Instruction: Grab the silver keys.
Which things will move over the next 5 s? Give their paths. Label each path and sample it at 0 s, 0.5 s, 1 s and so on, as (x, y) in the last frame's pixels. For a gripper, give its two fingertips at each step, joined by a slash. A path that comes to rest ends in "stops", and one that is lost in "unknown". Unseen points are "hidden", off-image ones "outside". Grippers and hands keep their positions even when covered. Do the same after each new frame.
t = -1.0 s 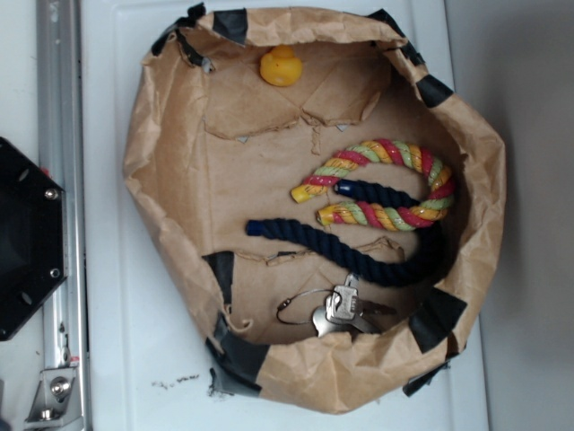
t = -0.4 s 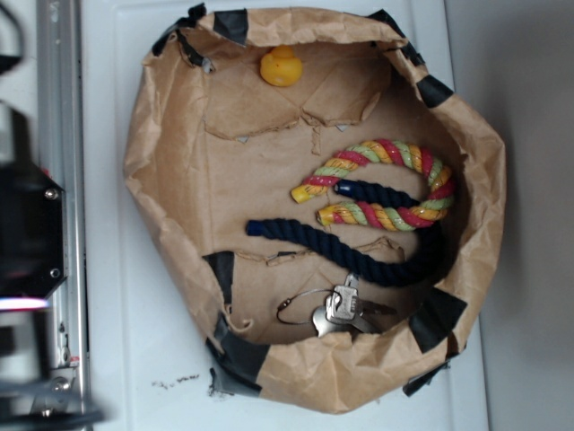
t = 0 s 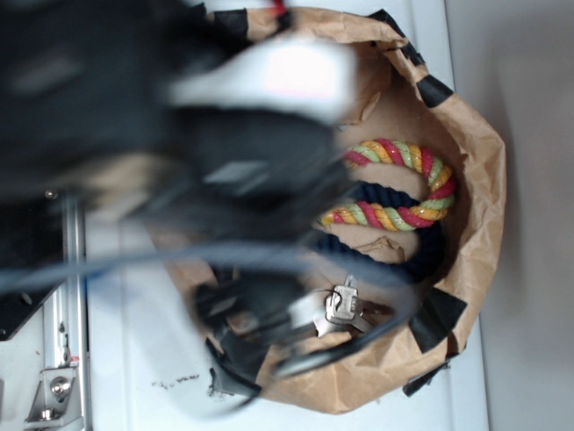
robot's right gripper: (238, 167)/(278, 280) (266, 148)/(304, 233) (260, 198)/(282, 280) (273, 244)/(290, 327) (288, 268)/(302, 335) (216, 259)/(221, 286) (245, 204)/(254, 235) (368, 211)/(392, 275) (322, 215)/(341, 302) (283, 214)/(296, 299) (281, 237)/(292, 317)

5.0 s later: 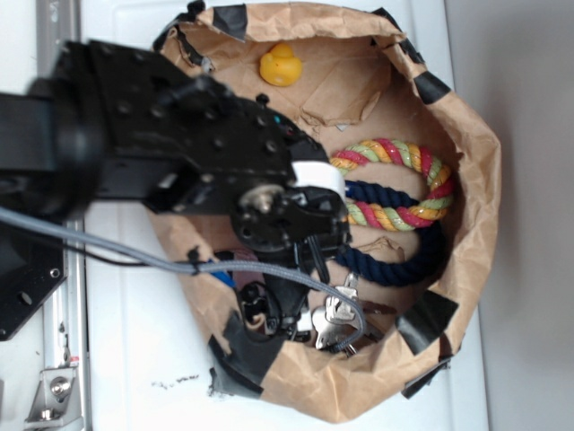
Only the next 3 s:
silver keys on a wire ring: (338, 306) (339, 306) (340, 306) (344, 289) (347, 272) hidden hidden
robot's right gripper: (281, 237)/(292, 317) (288, 247)/(297, 324) (329, 272)/(336, 309) (350, 278)/(354, 299) (324, 238)/(331, 262) (191, 141)/(199, 170) (226, 141)/(238, 169)

